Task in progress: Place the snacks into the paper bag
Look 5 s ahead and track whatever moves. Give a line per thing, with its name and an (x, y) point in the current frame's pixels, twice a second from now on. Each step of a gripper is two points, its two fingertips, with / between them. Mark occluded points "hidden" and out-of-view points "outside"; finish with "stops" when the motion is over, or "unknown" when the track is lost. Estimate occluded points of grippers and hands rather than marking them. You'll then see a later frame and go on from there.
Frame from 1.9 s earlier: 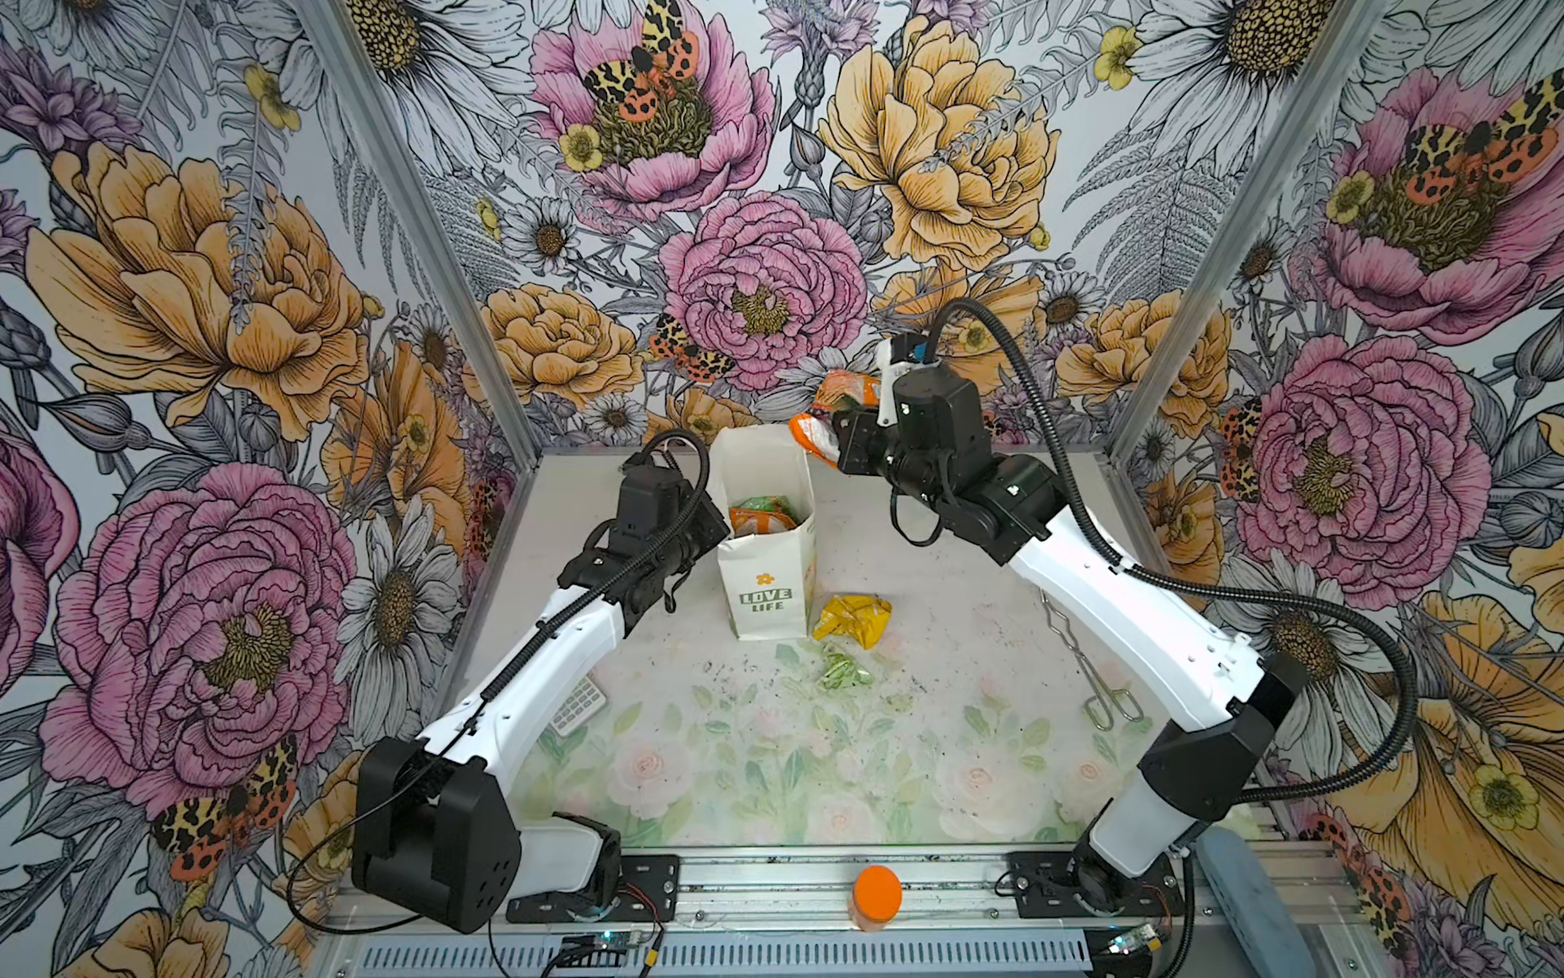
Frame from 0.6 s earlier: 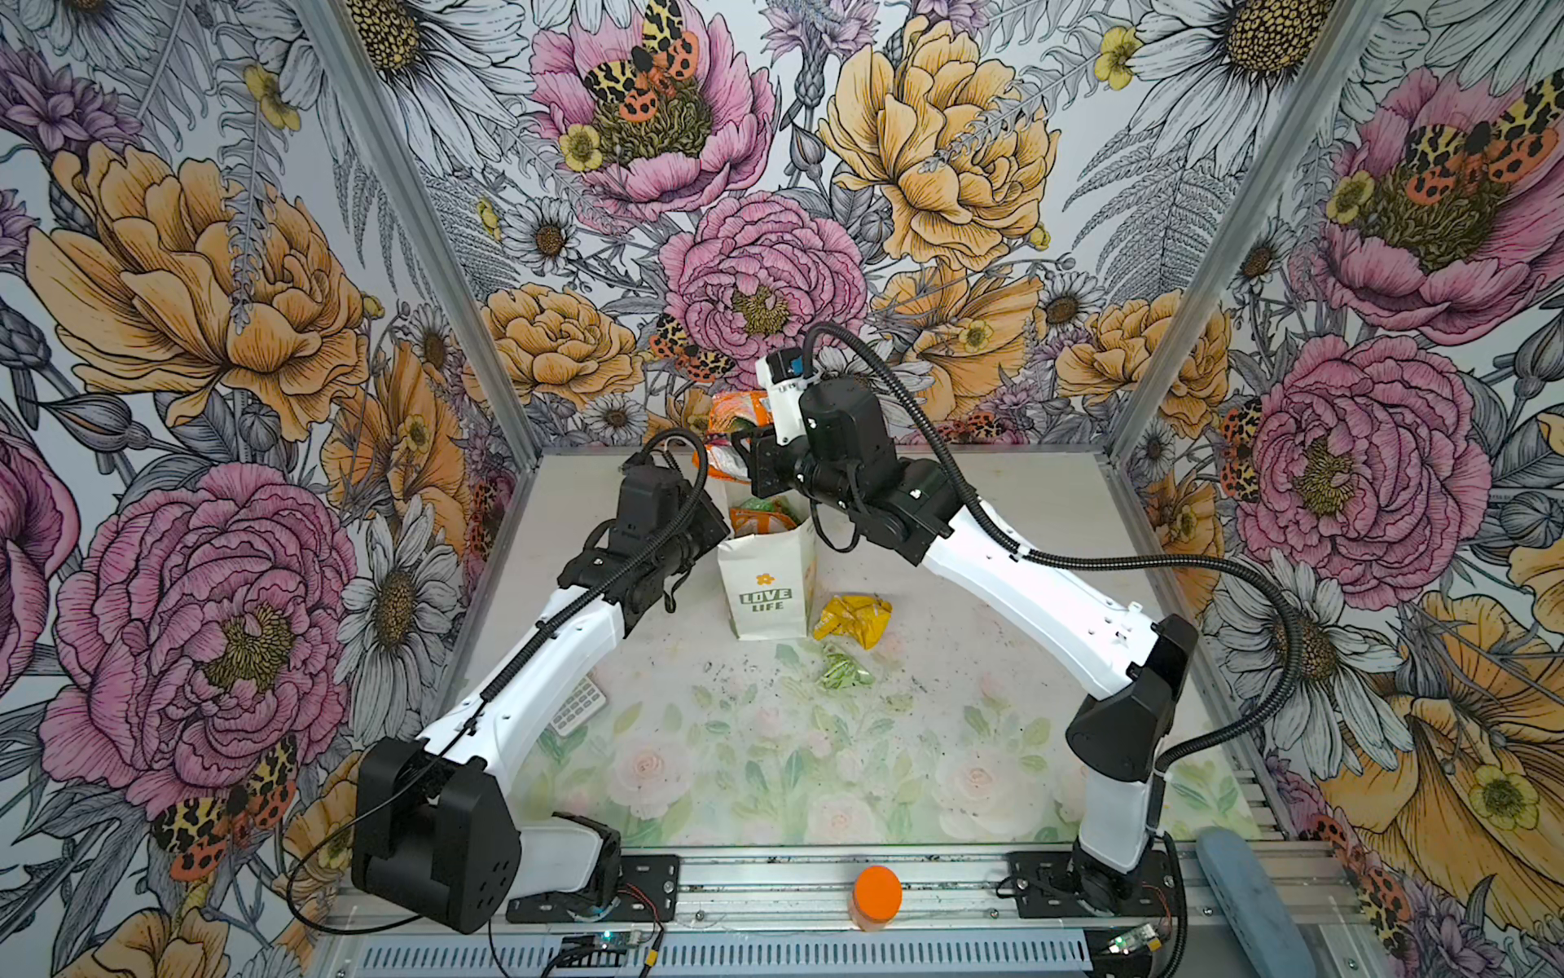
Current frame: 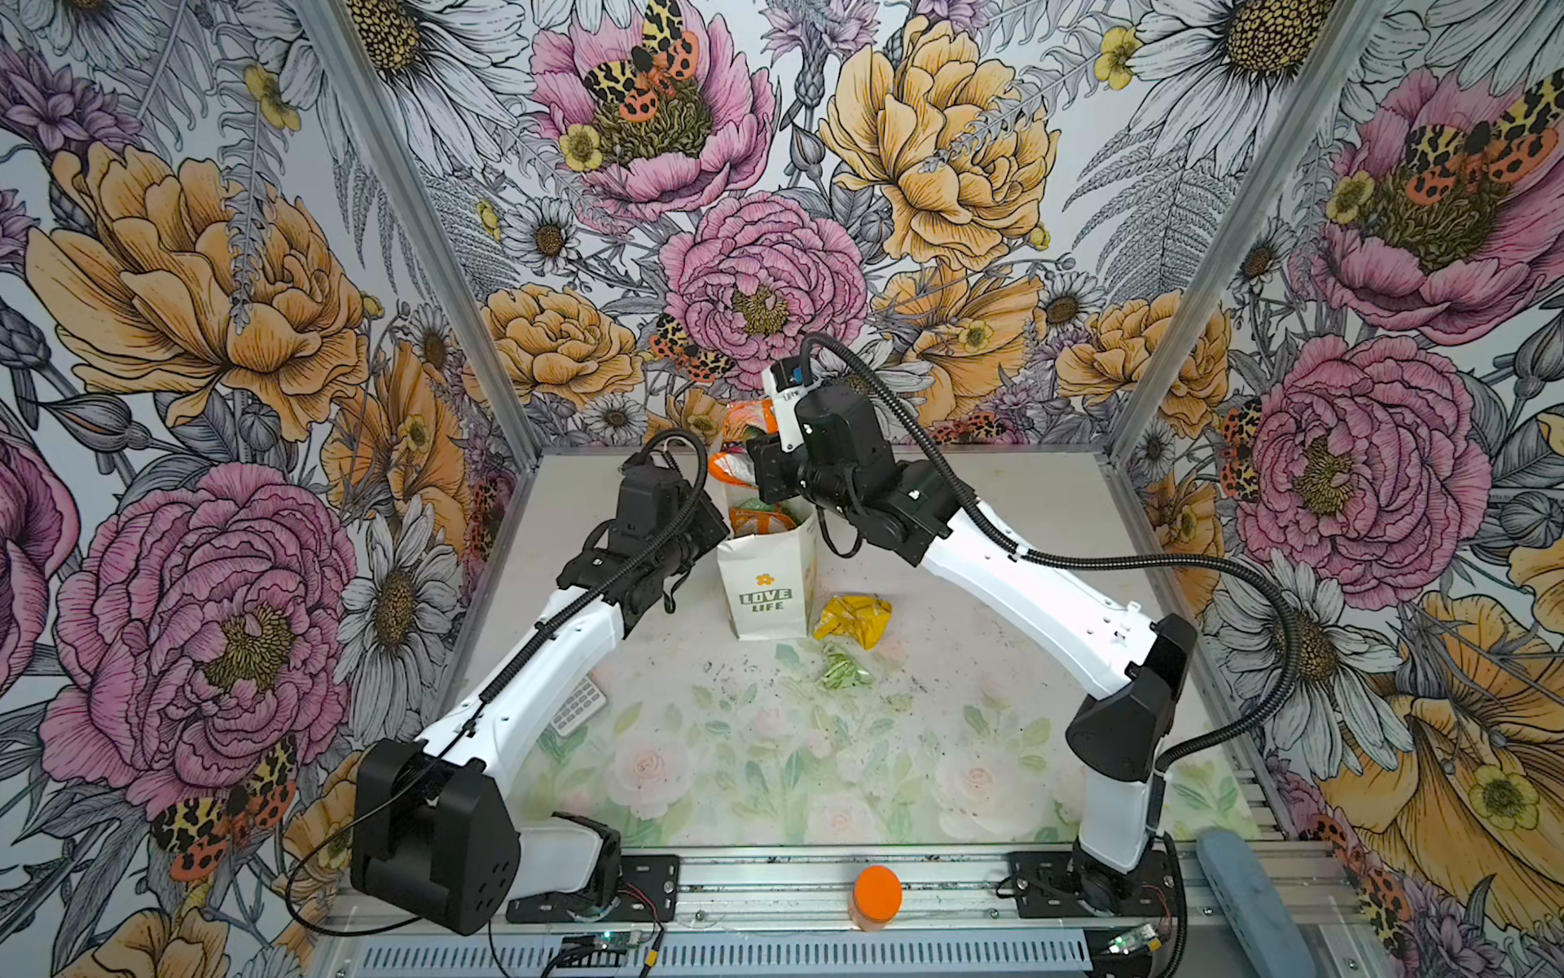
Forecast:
orange and white snack packet: (745, 450) (750, 469) (753, 486) (753, 495) (755, 505) (758, 515) (758, 518) (750, 520) (728, 523) (732, 522) (757, 518)
robot's left gripper: (717, 514)/(718, 514) (717, 514)/(718, 514) (717, 515)/(718, 514) (717, 515)/(718, 514) (717, 515)/(718, 514) (717, 515)/(718, 514) (718, 515)/(719, 514) (706, 516)/(707, 516) (674, 524)/(675, 523) (676, 522)/(677, 521) (725, 504)/(726, 503)
robot's right gripper: (749, 445)/(763, 441) (761, 474)/(774, 470) (763, 477)/(779, 471) (758, 479)/(782, 469) (755, 481)/(782, 470) (752, 472)/(784, 459) (753, 471)/(787, 458) (755, 472)/(790, 458) (778, 495)/(815, 481) (831, 534)/(881, 521) (849, 577)/(897, 560)

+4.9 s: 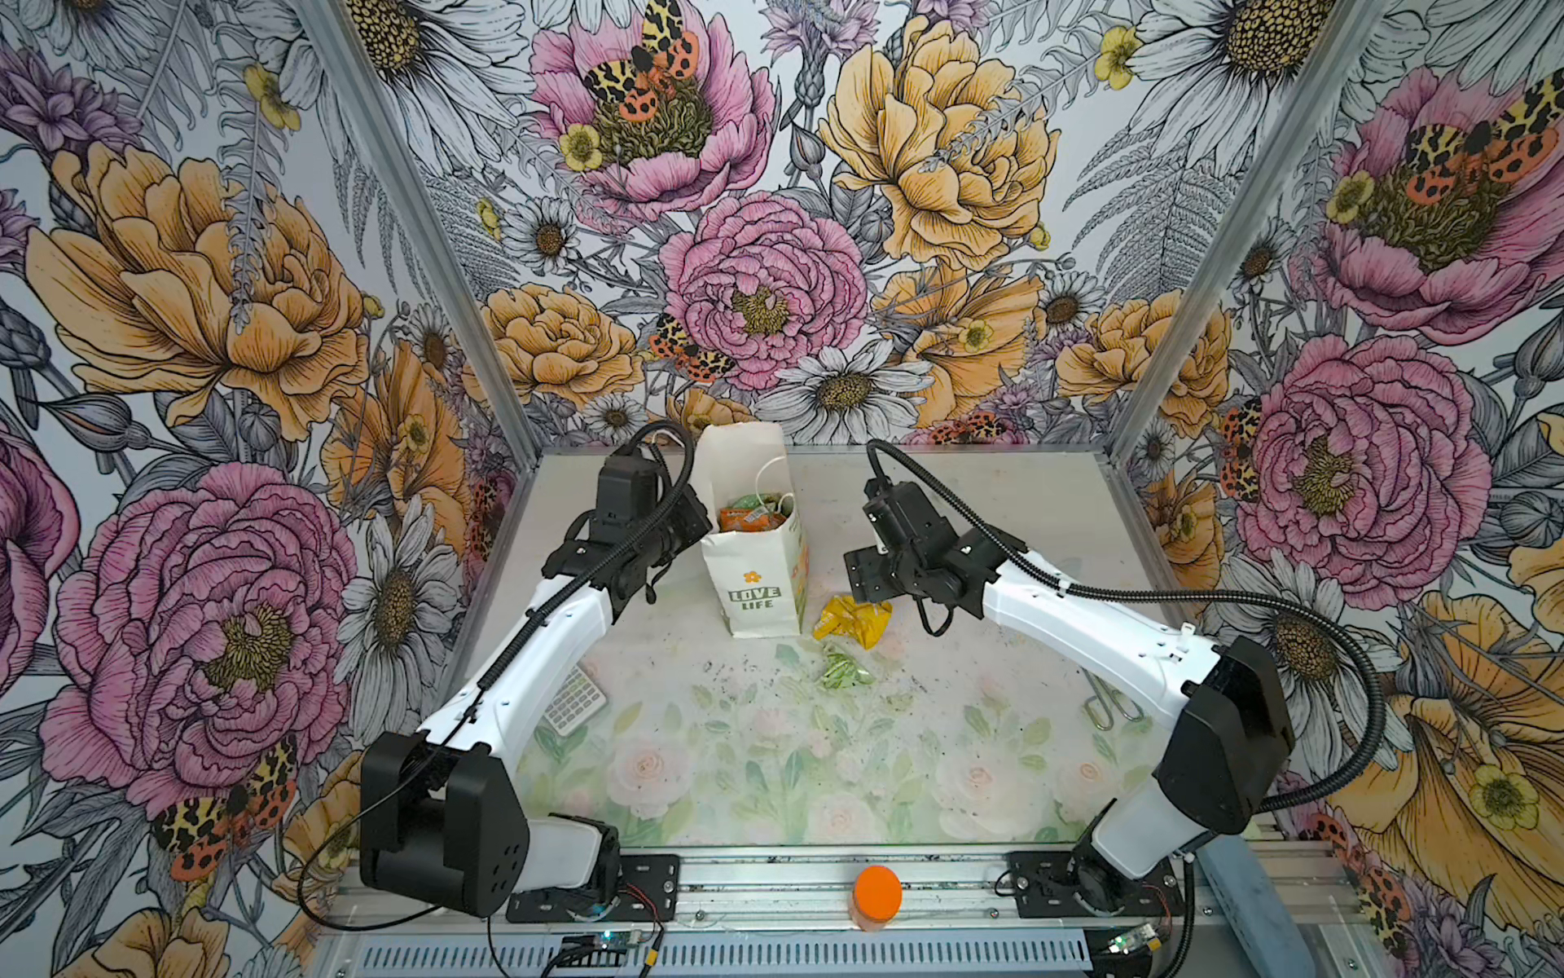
white paper bag: (750, 531) (782, 526) (775, 528) (773, 529) (773, 531) (774, 531) (783, 529) (788, 528) (801, 530) stops
orange and white snack packet: (748, 518) (782, 518) (773, 518) (771, 518) (770, 518) (772, 518) (782, 520) (788, 523) (807, 530) stops
yellow snack packet: (853, 619) (853, 619) (853, 619) (854, 621) (857, 623) (866, 623) (879, 618) (898, 577) (899, 459) (863, 427) (836, 443)
robot's left gripper: (705, 510)/(705, 510) (756, 492)/(757, 492) (733, 502)/(734, 501) (728, 503)/(729, 503) (729, 503)/(730, 503) (730, 504)/(730, 503) (745, 504)/(746, 504) (757, 503)/(758, 503) (779, 507)/(780, 507) stops
robot's right gripper: (849, 573)/(899, 560) (849, 602)/(889, 571) (836, 621)/(869, 587) (837, 640)/(867, 608) (842, 634)/(867, 609) (859, 626)/(872, 615) (871, 616)/(878, 612) (888, 577)/(894, 574) (895, 451)/(901, 449) (853, 421)/(857, 422) (831, 425)/(834, 425)

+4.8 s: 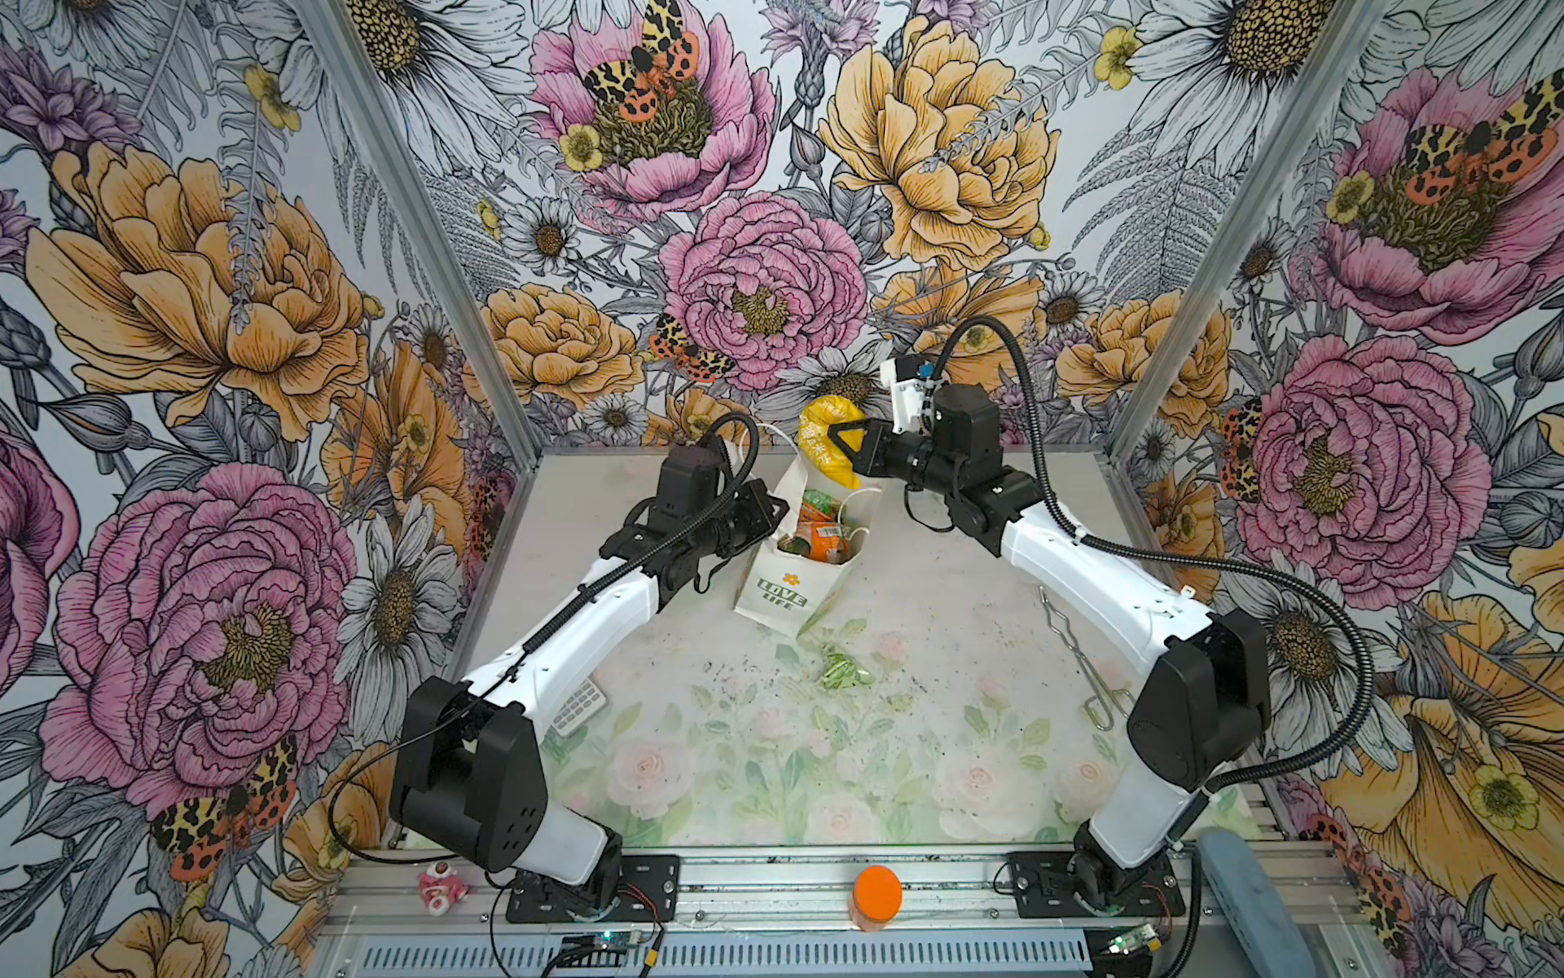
yellow snack packet: (833, 440) (841, 447) (843, 455) (843, 458) (837, 468) (819, 489) (809, 496) stops
robot's right gripper: (832, 429)/(836, 429) (836, 436)/(839, 436) (841, 446)/(844, 446) (846, 447)/(849, 448) (833, 457)/(836, 457) (817, 481)/(819, 481) (788, 496)/(814, 497) (825, 471)/(858, 469) (802, 492)/(833, 489) (847, 512)/(879, 508) (833, 492)/(867, 490)

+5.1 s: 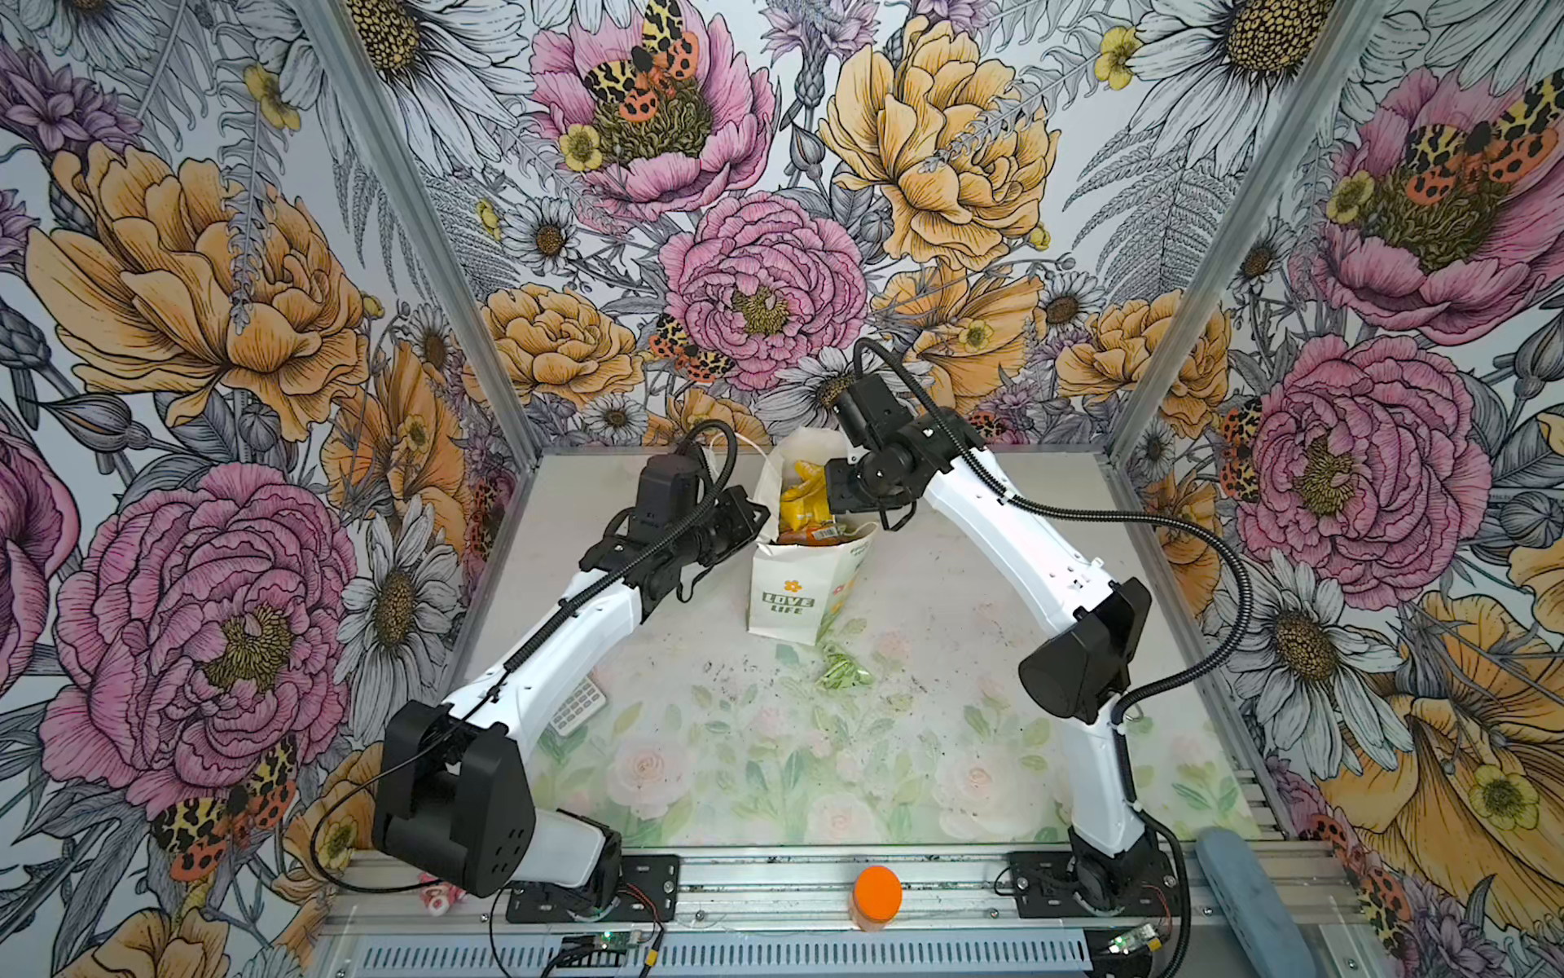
robot's right gripper: (830, 497)/(864, 495) (823, 499)/(856, 500) (826, 482)/(854, 487) (830, 486)/(859, 491) (841, 485)/(872, 490) (818, 481)/(849, 486) (793, 466)/(822, 473) (794, 442)/(822, 449) (851, 441)/(881, 445) (883, 596)/(919, 591) (846, 652)/(887, 639)

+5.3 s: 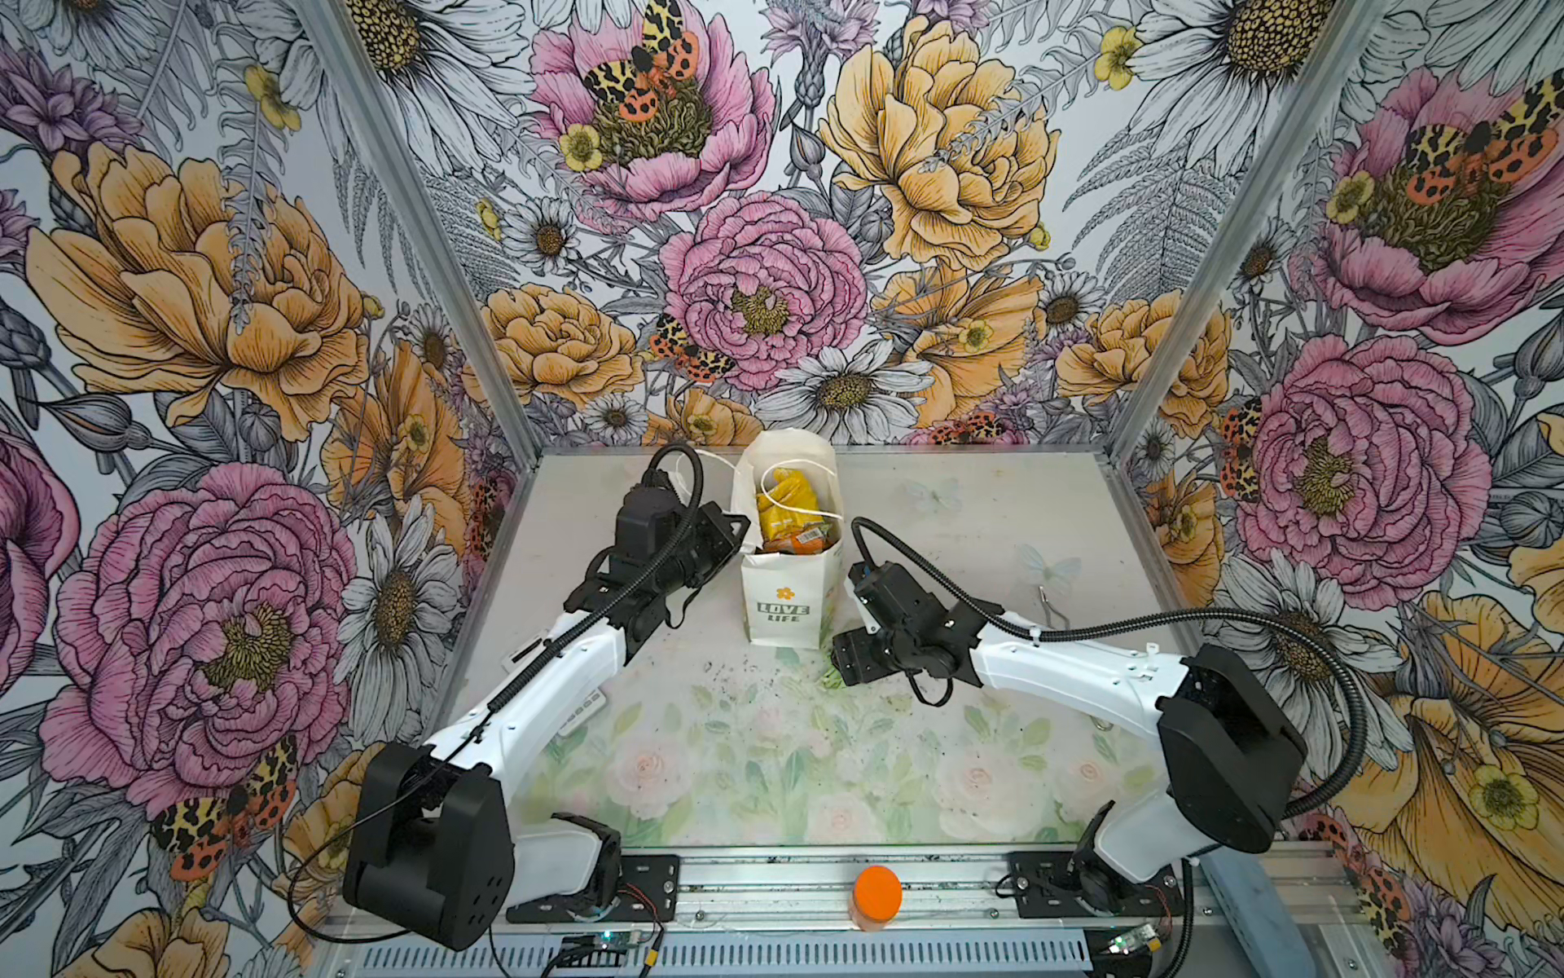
green snack packet: (843, 665) (843, 665) (843, 665) (843, 666) (844, 667) (846, 657) (839, 607) (831, 556) (804, 515) (777, 516) (774, 515)
robot's right gripper: (834, 658)/(879, 645) (827, 667)/(874, 652) (821, 674)/(868, 658) (825, 676)/(863, 664) (835, 672)/(854, 666) (843, 667)/(859, 662) (864, 639)/(878, 634) (858, 557)/(870, 552) (797, 504)/(803, 501) (773, 513)/(777, 511) (774, 506)/(778, 504)

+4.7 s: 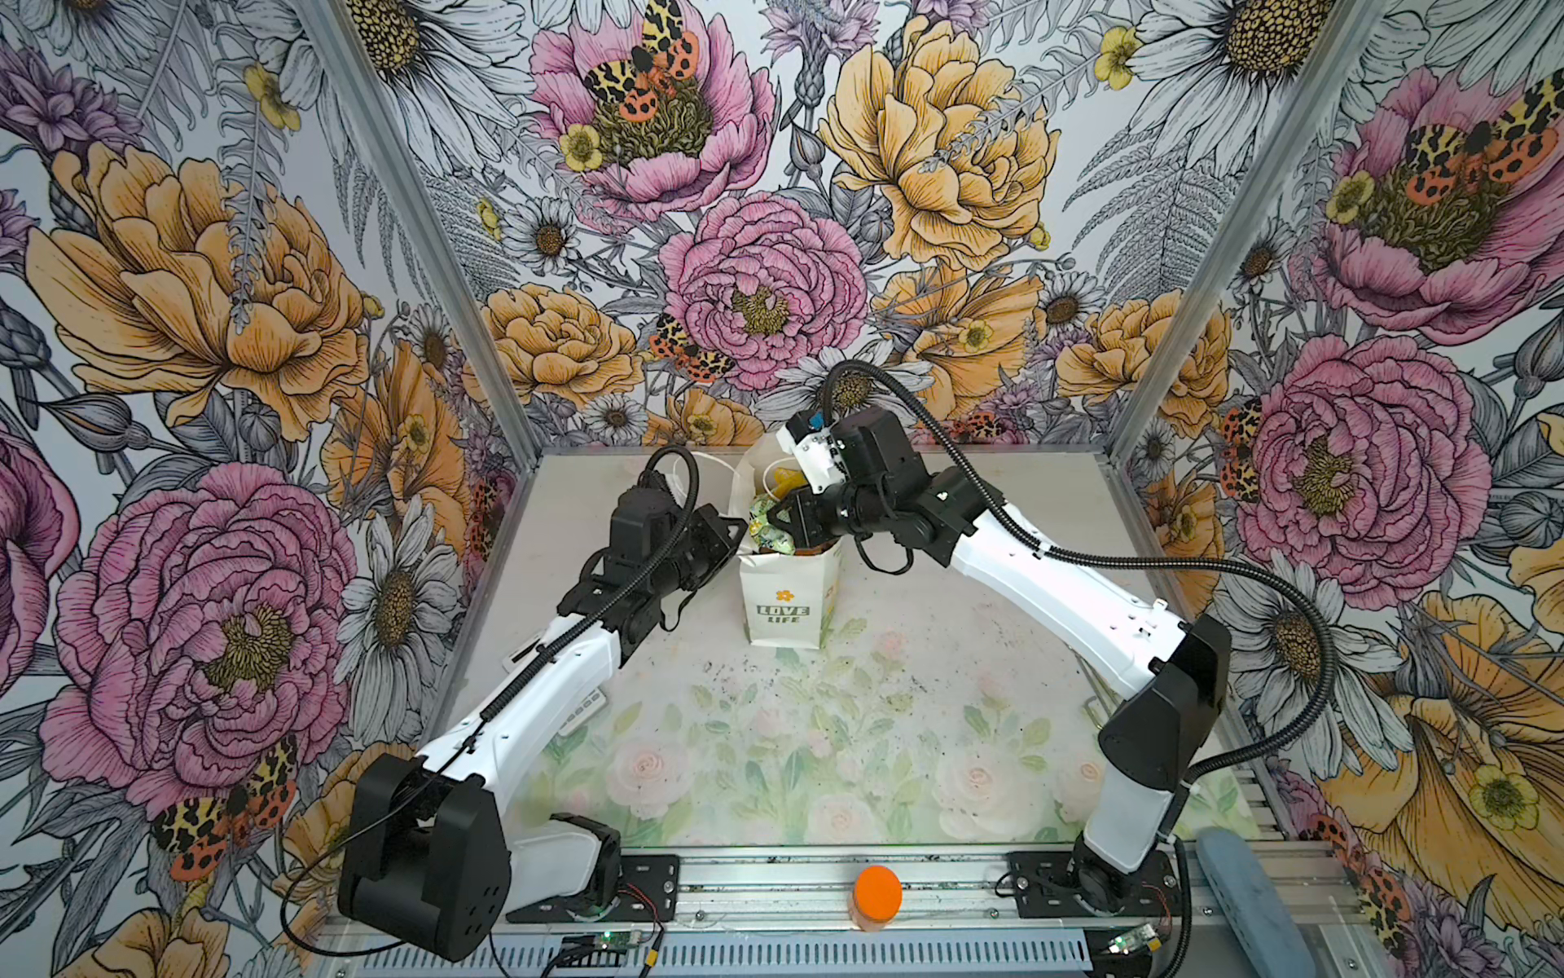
green snack packet: (770, 521) (777, 511) (789, 507) (798, 513) (806, 517) stops
robot's left gripper: (746, 526)/(746, 525) (746, 526)/(746, 525) (746, 526)/(746, 525) (746, 526)/(747, 525) (746, 523)/(749, 519) (740, 522)/(758, 505) (680, 508)/(717, 488) (618, 495)/(682, 477) (578, 504)/(647, 491) (579, 509)/(649, 500) (591, 519)/(659, 513)
robot's right gripper: (770, 516)/(775, 515) (778, 502)/(782, 501) (790, 498)/(795, 498) (796, 496)/(804, 494) (791, 499)/(819, 492) (802, 488)/(833, 477) (893, 466)/(927, 458) (1005, 472)/(1047, 470) (1035, 528)/(1078, 527) (1017, 566)/(1060, 564) (1020, 578)/(1061, 578)

